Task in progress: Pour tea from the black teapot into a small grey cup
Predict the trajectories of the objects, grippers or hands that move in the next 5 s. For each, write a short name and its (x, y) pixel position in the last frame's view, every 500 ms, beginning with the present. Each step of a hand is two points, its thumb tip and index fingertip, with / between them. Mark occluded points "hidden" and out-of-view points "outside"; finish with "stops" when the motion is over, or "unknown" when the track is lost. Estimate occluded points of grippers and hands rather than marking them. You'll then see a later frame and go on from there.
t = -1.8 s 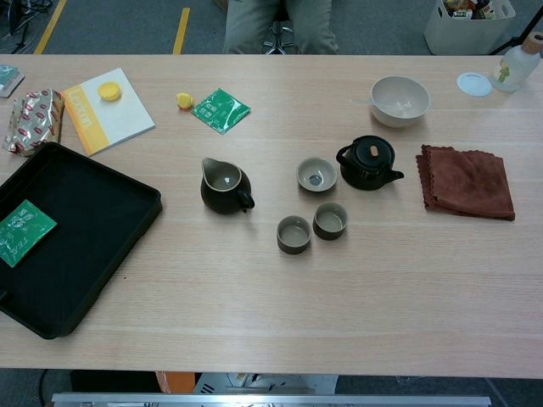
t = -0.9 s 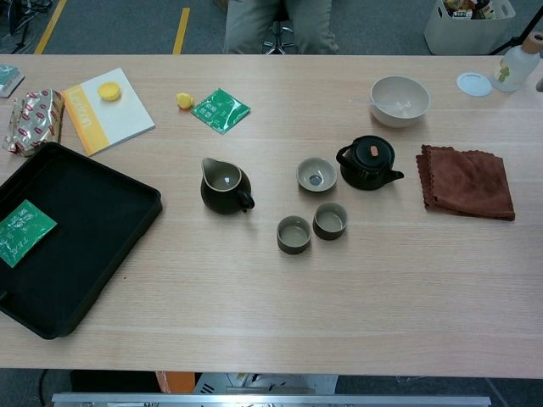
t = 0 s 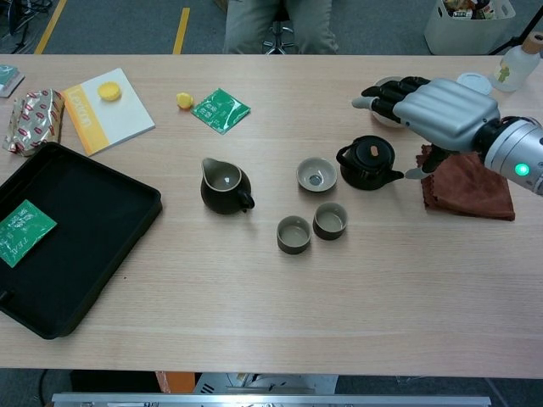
black teapot: (367, 163) (367, 163) (365, 161) (357, 160) (355, 160) (355, 159) (356, 159) (356, 159) (356, 159) (359, 161) (369, 170)
five-fingered robot hand: (406, 175)/(353, 103) (386, 178)/(331, 116) (372, 176)/(315, 114) (347, 171)/(294, 106) (333, 167)/(290, 98) (354, 162)/(321, 108) (354, 162)/(326, 115) (320, 155)/(306, 116) (312, 164)/(305, 131) (326, 167)/(322, 138) (352, 172)/(348, 143)

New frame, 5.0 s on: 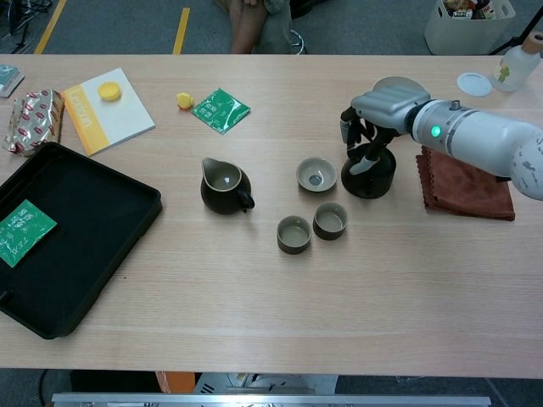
black teapot: (368, 170) (378, 176) (381, 181) (380, 181) (389, 166) (382, 165) stops
five-fingered robot hand: (350, 171)/(346, 142) (379, 180)/(373, 147) (375, 175)/(368, 145) (382, 148)/(375, 143) (411, 145)/(404, 133) (400, 139)/(390, 130) (395, 142)/(389, 137) (377, 160)/(380, 138) (378, 164)/(382, 140) (376, 170)/(380, 146) (378, 173)/(385, 150)

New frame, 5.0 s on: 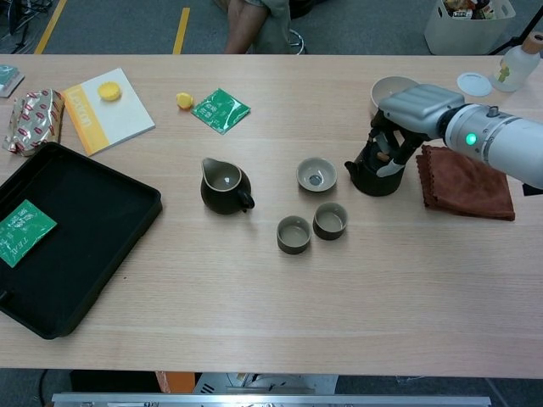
black teapot: (378, 165) (378, 160) (374, 158) (373, 154) (372, 137) (370, 116) (369, 99) (364, 112) (352, 138) (349, 153) (355, 161)
five-fingered robot hand: (378, 173)/(385, 150) (376, 170)/(386, 145) (366, 164)/(386, 137) (348, 132)/(392, 128) (343, 95)/(396, 108) (347, 69)/(393, 84) (346, 57)/(383, 76) (337, 80)/(374, 90) (325, 114)/(358, 115) (319, 138)/(350, 137) (324, 153)/(355, 150)

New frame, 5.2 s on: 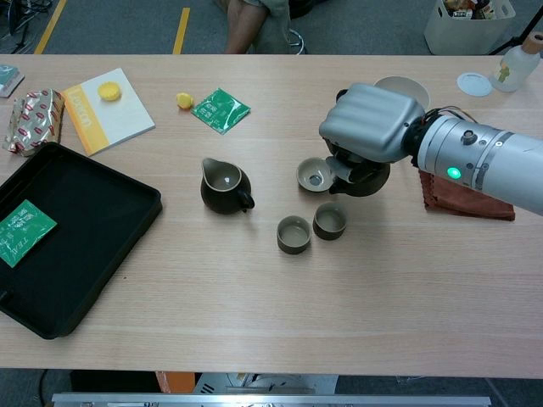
black teapot: (359, 165) (358, 167) (354, 165) (351, 164) (349, 164) (352, 166) (359, 171) (376, 171) (392, 175) (390, 178) (381, 177)
five-fingered robot hand: (327, 159)/(359, 154) (327, 170)/(356, 159) (323, 174)/(352, 159) (320, 177)/(348, 159) (319, 178)/(347, 161) (322, 174)/(350, 161) (331, 165)/(361, 161) (357, 151)/(389, 148) (380, 150)/(412, 147) (382, 159)/(408, 152) (374, 163)/(385, 152)

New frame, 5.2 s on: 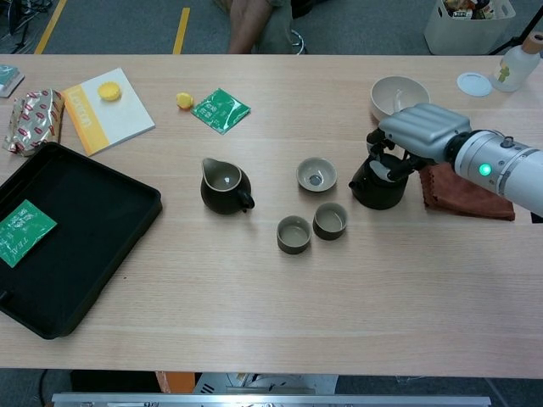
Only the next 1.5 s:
five-fingered robot hand: (371, 163)/(372, 151) (367, 168)/(358, 137) (444, 119)/(431, 81) outside

